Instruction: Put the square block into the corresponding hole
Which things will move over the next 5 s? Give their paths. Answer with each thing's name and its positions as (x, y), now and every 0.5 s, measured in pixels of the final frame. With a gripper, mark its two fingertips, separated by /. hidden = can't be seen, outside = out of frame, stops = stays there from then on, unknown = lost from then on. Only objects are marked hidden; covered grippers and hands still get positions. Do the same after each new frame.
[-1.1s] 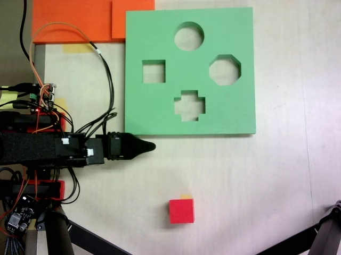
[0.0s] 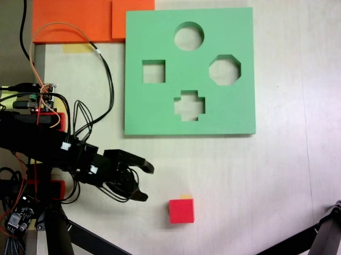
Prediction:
red square block: (182, 210) (182, 210) (182, 210) (182, 210) (182, 209) (175, 176) (168, 142) (155, 86) (152, 69) (151, 64) (152, 63)
gripper: (151, 196)/(154, 178) (157, 230)/(156, 196) (170, 228)/(165, 196) (178, 233)/(174, 202) (180, 230)/(179, 206) (177, 222)/(176, 202) (164, 177)/(163, 157) (149, 101)/(147, 82) (152, 82)/(150, 63) (148, 78)/(148, 59) (150, 80)/(151, 62)

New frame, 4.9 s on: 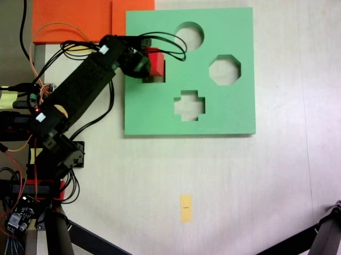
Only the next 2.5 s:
gripper: (150, 79)/(150, 61) (152, 84)/(153, 65) (151, 86)/(150, 67) (158, 92)/(155, 69) (170, 89)/(145, 67) (176, 162)/(161, 156)

